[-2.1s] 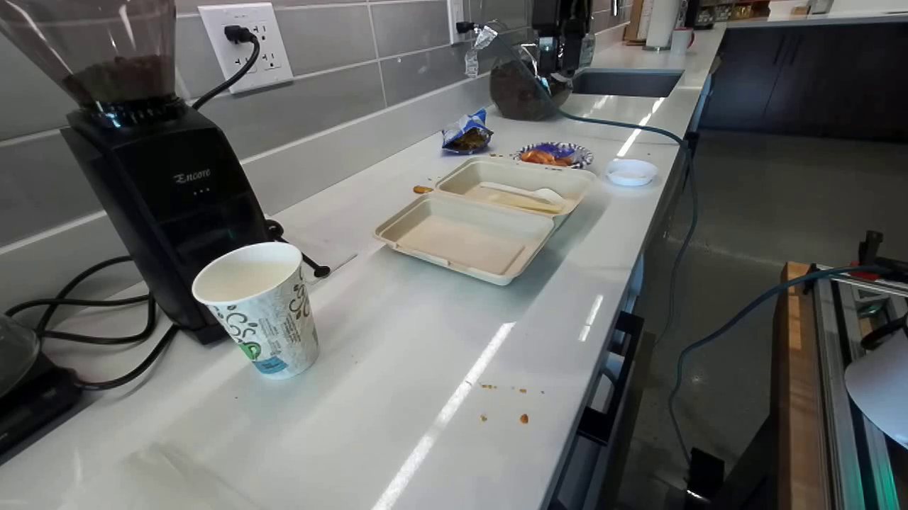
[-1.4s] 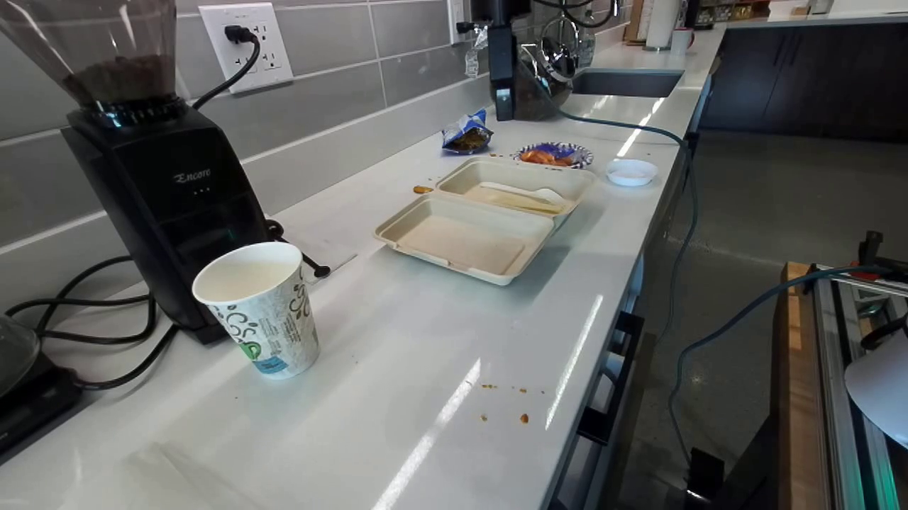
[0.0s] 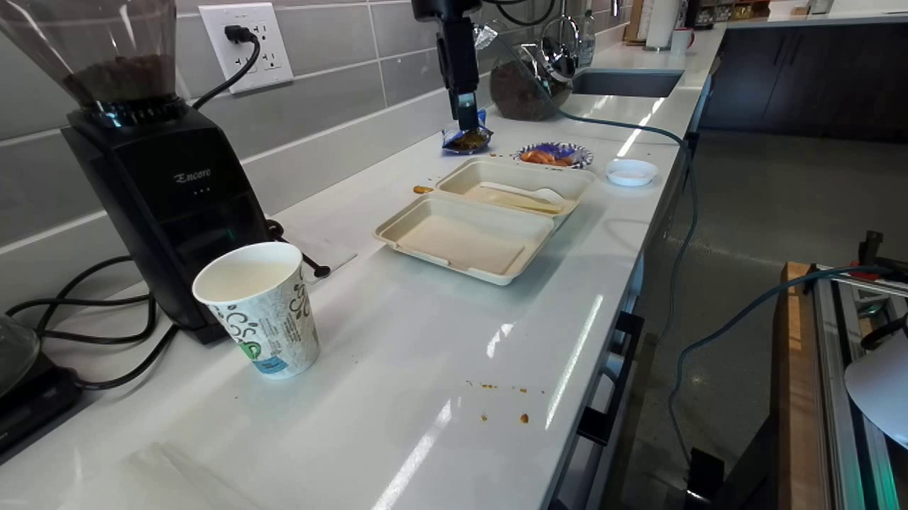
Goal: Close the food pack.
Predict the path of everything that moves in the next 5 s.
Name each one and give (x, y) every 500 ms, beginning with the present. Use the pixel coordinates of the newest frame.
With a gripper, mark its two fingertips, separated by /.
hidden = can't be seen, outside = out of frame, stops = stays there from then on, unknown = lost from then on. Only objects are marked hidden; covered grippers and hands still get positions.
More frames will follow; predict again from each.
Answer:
beige clamshell food container: (487, 217) (487, 217) (487, 217) (487, 217) (487, 217) (487, 217) (487, 217) (487, 217) (490, 214) (494, 208) (499, 198)
gripper: (462, 119)/(471, 129) (456, 140)/(477, 155) (438, 194)/(467, 225) (429, 233)/(470, 262) (426, 246)/(471, 275) (425, 268)/(481, 296) (418, 273)/(475, 299) (418, 275)/(472, 299) (424, 259)/(477, 280) (427, 247)/(480, 267) (429, 229)/(481, 249)

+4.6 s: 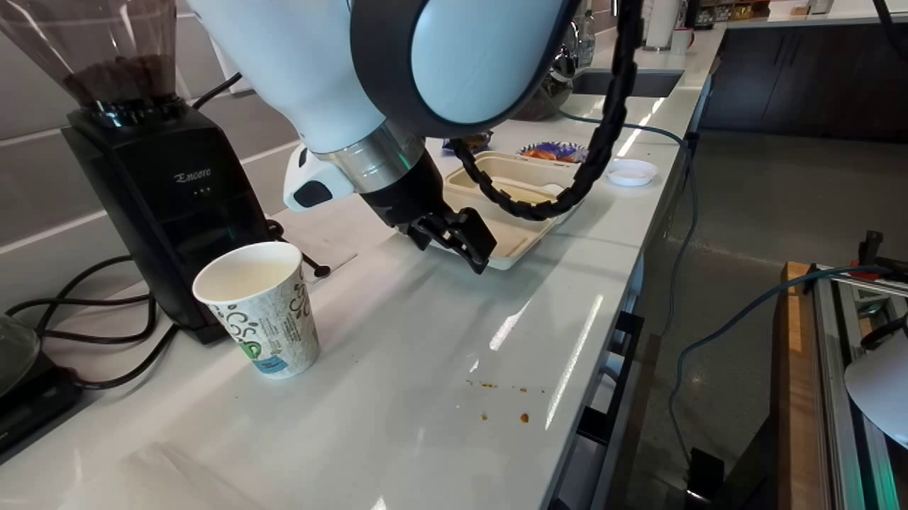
beige clamshell food container: (495, 207) (500, 196) (506, 186) (510, 176) (514, 165) (516, 155) (519, 148) (524, 145) (527, 141) stops
blue patterned paper plate with food scraps: (555, 156) (559, 153) (563, 151) (566, 149) (572, 147) (575, 144) (577, 141) (581, 138) (584, 137) stops
gripper: (426, 243)/(479, 264) (431, 225)/(483, 245) (438, 193)/(490, 213) (448, 161)/(499, 181) (460, 134)/(509, 153) (469, 115)/(515, 134) (470, 101)/(514, 121) (481, 104)/(523, 123) (488, 92)/(527, 115) (500, 88)/(536, 116) (501, 86)/(533, 120)

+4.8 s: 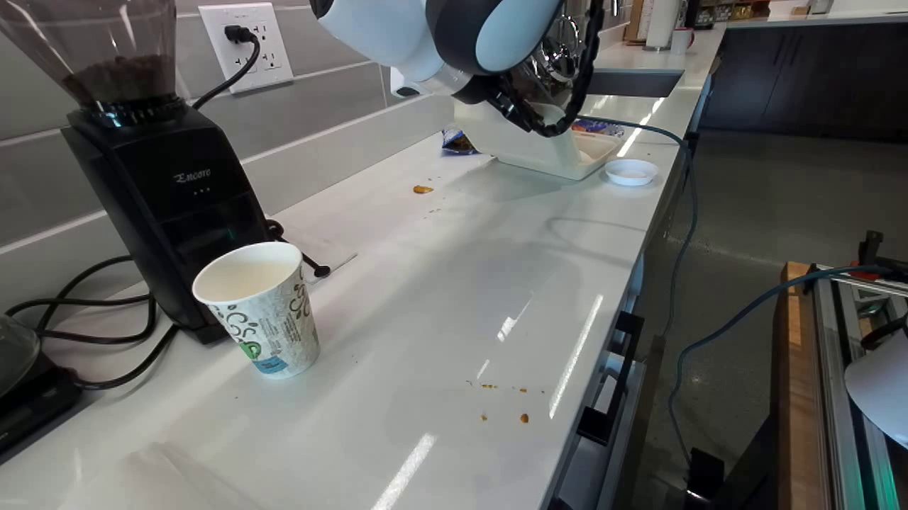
beige clamshell food container: (533, 140) (532, 141) (532, 146) (531, 154) (529, 162) stops
gripper: (501, 87)/(534, 119) (503, 83)/(530, 122) (500, 85)/(527, 124) (445, 107)/(478, 142) (439, 144)/(479, 168) (470, 149)/(499, 173) (477, 144)/(491, 175) (489, 158)/(493, 189) (485, 158)/(474, 189) (488, 165)/(475, 189) (485, 182)/(482, 188)

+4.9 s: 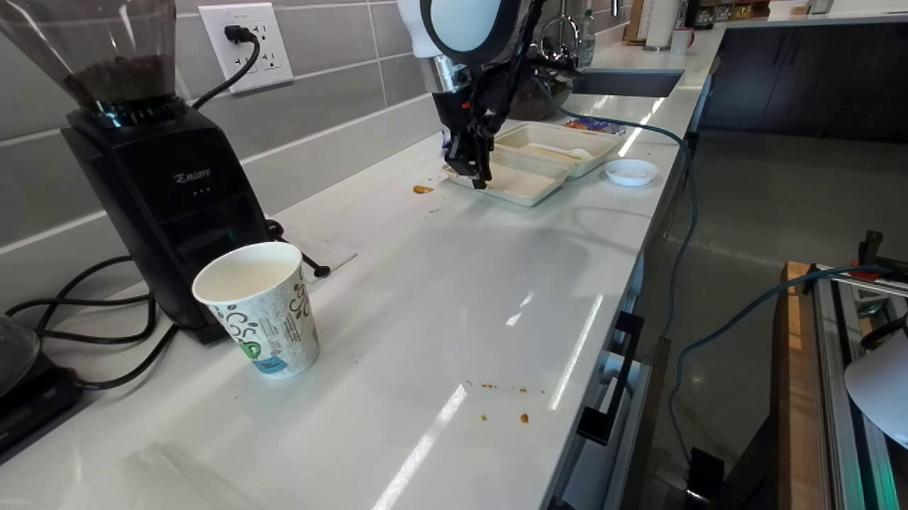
beige clamshell food container: (531, 162) (525, 164) (505, 173) (505, 172) (504, 173) (503, 166) (503, 158) (490, 154) (476, 149) (469, 141) (468, 139)
gripper: (486, 179)/(481, 187) (480, 189)/(480, 189) (469, 198)/(468, 199) (480, 203)/(480, 203) (485, 185)/(485, 185) (497, 157)/(496, 157) (504, 137)/(503, 137) (480, 121)/(480, 120) (460, 120)/(460, 119) (465, 98)/(465, 97) (459, 98)/(459, 98)

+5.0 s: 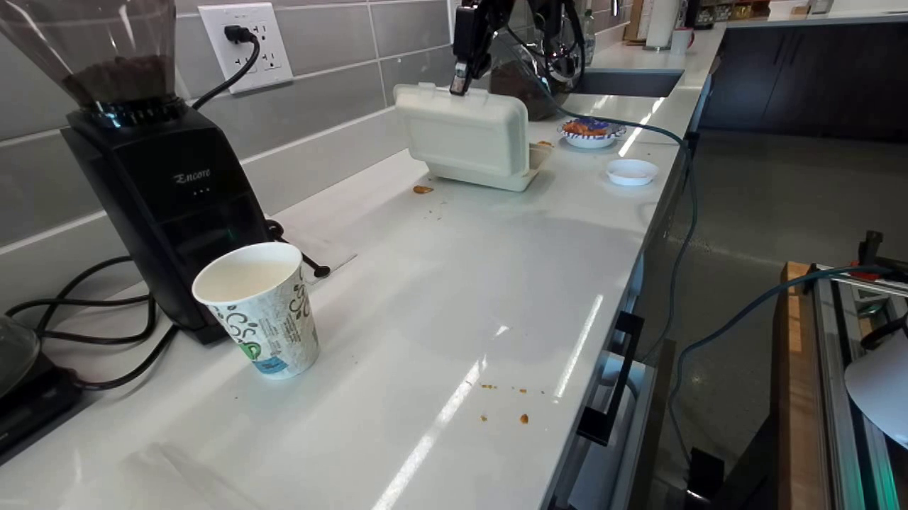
beige clamshell food container: (468, 139) (467, 136) (476, 134) (481, 129) (498, 120) (496, 121) (481, 137) (492, 147) (522, 136) (512, 148) (481, 159)
gripper: (459, 98)/(459, 98) (457, 95)/(456, 95) (457, 95)/(456, 95) (458, 88)/(458, 87) (483, 74)/(482, 74) (479, 80)/(478, 80) (470, 96)/(470, 96) (486, 100)/(486, 99) (520, 102)/(519, 102) (499, 121)/(498, 121) (481, 126)/(480, 125)

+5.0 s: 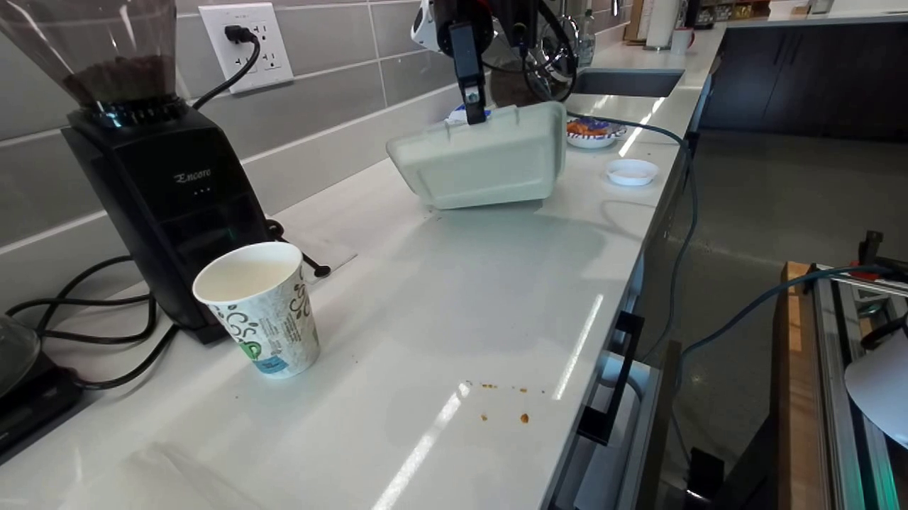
beige clamshell food container: (481, 159) (444, 153) (436, 152) (457, 158) (455, 167) (453, 167) (450, 167) (448, 168) (447, 172) (445, 180) (441, 184)
gripper: (481, 126)/(480, 125) (444, 103)/(444, 102) (437, 89)/(437, 87) (455, 119)/(455, 117) (450, 126)/(449, 125) (451, 130)/(451, 129) (457, 128)/(457, 128) (461, 130)/(461, 130) (473, 139)/(470, 140) (488, 140)/(470, 147) (503, 149)/(475, 163)

